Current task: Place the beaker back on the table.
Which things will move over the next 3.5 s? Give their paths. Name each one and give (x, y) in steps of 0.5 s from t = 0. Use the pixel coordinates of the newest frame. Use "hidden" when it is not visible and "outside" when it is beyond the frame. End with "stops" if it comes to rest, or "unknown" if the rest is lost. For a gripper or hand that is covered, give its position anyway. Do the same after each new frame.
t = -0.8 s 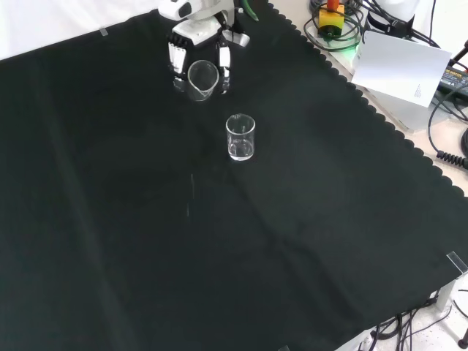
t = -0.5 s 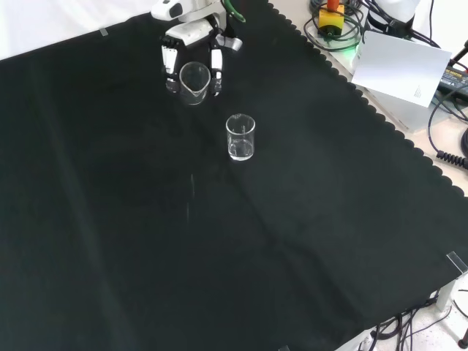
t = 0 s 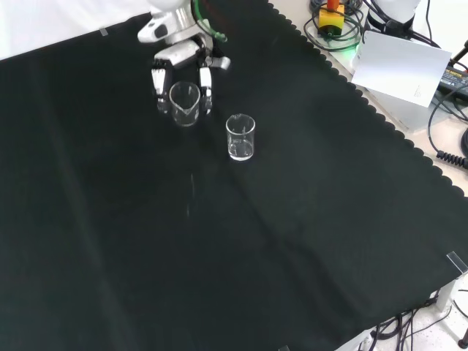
clear glass beaker with spout: (185, 104) (182, 128) (180, 141) (179, 144) (179, 145) stops
robot's hand: (189, 113) (186, 142) (183, 151) (183, 154) (187, 153) (181, 151) (178, 151) (173, 147)

